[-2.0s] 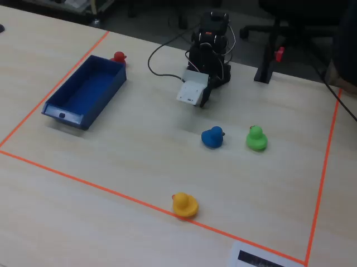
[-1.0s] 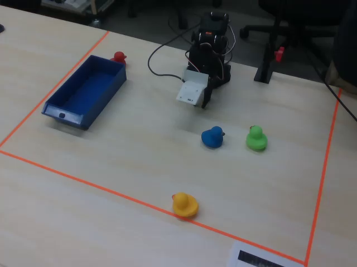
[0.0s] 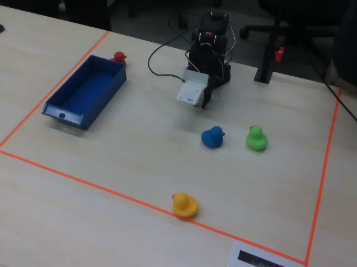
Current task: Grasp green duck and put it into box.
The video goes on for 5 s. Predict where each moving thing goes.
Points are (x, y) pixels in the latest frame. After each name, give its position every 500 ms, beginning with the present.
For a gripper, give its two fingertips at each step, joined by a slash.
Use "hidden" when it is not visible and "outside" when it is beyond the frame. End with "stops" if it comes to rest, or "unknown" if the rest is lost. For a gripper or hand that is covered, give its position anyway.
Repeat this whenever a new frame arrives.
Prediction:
green rubber duck: (257, 139) (257, 139) (257, 139) (257, 139) (257, 139) (257, 139) (257, 139) (257, 139) (245, 132) (226, 121) (207, 110)
gripper: (196, 108)/(200, 109) (196, 108)/(199, 108) (198, 107)/(211, 109) (242, 109)/(265, 105) (249, 131)/(274, 128) (249, 146)/(275, 145) (243, 146)/(268, 146) (245, 142)/(268, 142) (242, 144)/(261, 145) (242, 143)/(246, 143) (220, 121)/(224, 122)

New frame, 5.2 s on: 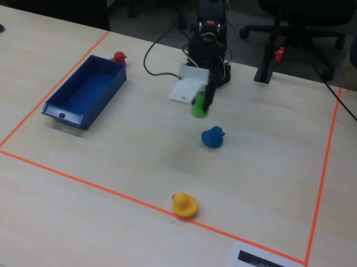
green rubber duck: (200, 106) (150, 94) (101, 82) (81, 83) (79, 93) (79, 100) stops
gripper: (199, 114)/(202, 115) (109, 84)/(111, 85) (79, 71)/(79, 73) (76, 89)/(76, 90) (75, 95)/(75, 98) (75, 95)/(76, 104) (89, 86)/(91, 91) (167, 87)/(167, 87) (180, 95)/(180, 95) (191, 104)/(191, 104) (194, 105)/(194, 105)

